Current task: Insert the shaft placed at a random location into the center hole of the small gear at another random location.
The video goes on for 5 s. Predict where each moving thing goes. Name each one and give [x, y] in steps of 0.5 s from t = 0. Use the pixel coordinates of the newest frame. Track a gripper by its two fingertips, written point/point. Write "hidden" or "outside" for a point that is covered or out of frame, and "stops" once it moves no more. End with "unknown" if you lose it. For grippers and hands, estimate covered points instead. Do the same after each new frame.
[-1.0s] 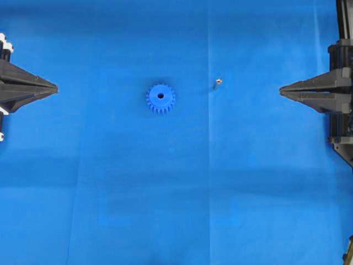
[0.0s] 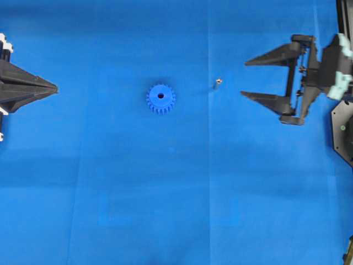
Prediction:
small metal shaft: [217, 84] [217, 84] [217, 83] [218, 80] [218, 74] [218, 73] [193, 78] [163, 85] [158, 88] [155, 89] [156, 86]
robot's right gripper: [242, 92]/[249, 58] [217, 89]/[228, 61] [213, 86]/[223, 63] [216, 77]/[218, 74] [214, 73]/[215, 70] [215, 71]/[216, 68] [188, 74]/[189, 71] [153, 84]/[154, 81] [153, 86]/[153, 83] [152, 88]/[153, 85] [151, 83]/[152, 79]

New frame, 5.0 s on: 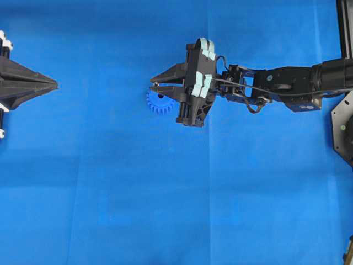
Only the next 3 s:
small metal shaft: [156, 86] [157, 88] [158, 92] [159, 94] [160, 95] [159, 99] [159, 99]
robot's right gripper: [151, 83]/[152, 80] [152, 86]/[153, 83] [153, 89]/[154, 86] [155, 93]/[156, 90] [155, 95]/[157, 89] [152, 106]/[160, 76] [154, 98]/[162, 65]

